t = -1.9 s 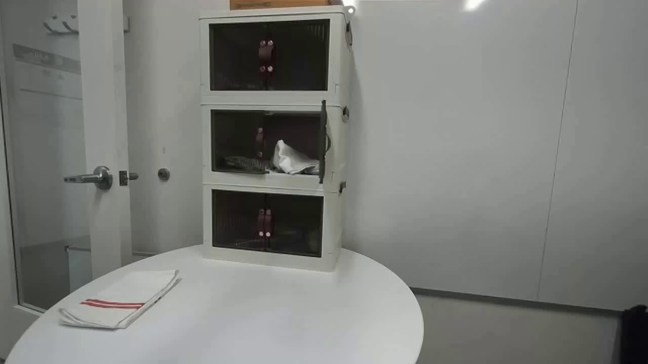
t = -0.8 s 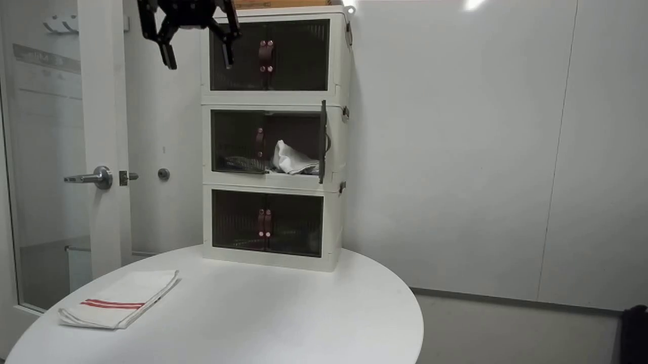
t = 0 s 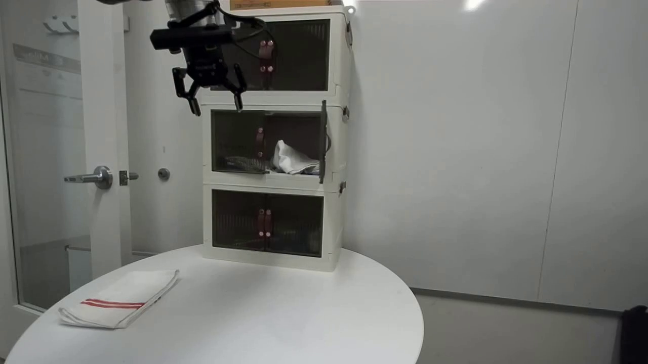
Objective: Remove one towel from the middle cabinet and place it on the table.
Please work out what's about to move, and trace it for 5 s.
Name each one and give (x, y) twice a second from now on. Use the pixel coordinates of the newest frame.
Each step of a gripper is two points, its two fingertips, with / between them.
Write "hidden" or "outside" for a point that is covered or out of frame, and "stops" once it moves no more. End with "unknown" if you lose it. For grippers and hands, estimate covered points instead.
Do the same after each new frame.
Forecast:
gripper: (239, 111)/(202, 116) (255, 126)/(222, 132) (270, 143)/(240, 151) (273, 150)/(245, 157) (279, 150)/(252, 159) (286, 147)/(259, 157) (290, 146)/(264, 155) (290, 147)/(264, 156) (287, 145)/(261, 155) (287, 146)/(262, 156) (295, 154)/(270, 165)

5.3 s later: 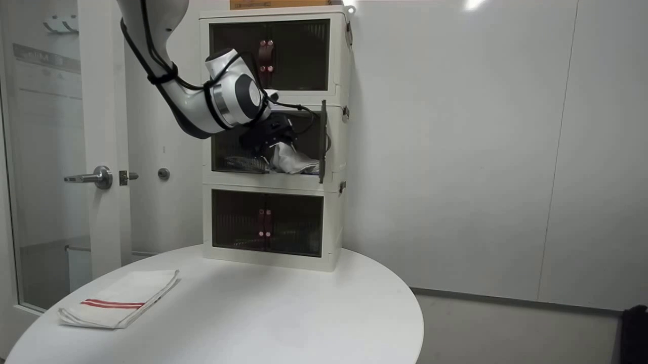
gripper: (294, 152)/(270, 163) (291, 160)/(271, 169) (284, 168)/(277, 172) (291, 152)/(289, 154) (278, 133)/(275, 135) (275, 120)/(271, 122) (262, 127)/(242, 135) (251, 142)/(222, 153) (273, 148)/(247, 160) (270, 156)/(249, 166) (270, 162)/(263, 165)

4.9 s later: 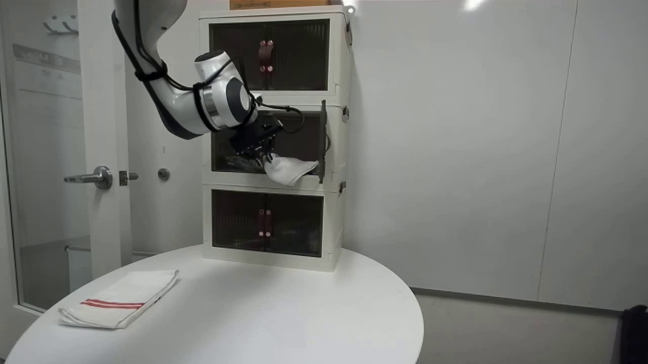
white towel with blue stripes: (287, 169) (288, 167) (286, 148) (272, 130) (272, 121) (226, 172) (211, 230) (226, 270) (233, 294) (225, 299) (217, 302)
gripper: (270, 162)/(262, 166) (274, 156)/(272, 157) (289, 121)/(287, 123) (280, 96)/(277, 98) (283, 80)/(280, 82) (219, 140)/(215, 141) (212, 191)/(208, 192) (232, 233)/(228, 234) (241, 255)/(237, 256) (251, 246)/(228, 249) (258, 215)/(224, 219)

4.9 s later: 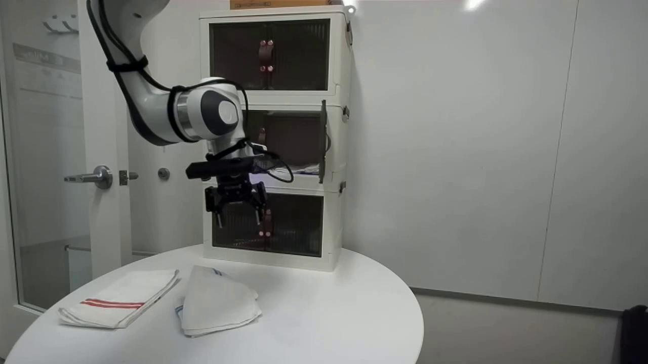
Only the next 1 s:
gripper: (259, 225)/(226, 229) (232, 198)/(195, 198) (203, 173)/(158, 173)

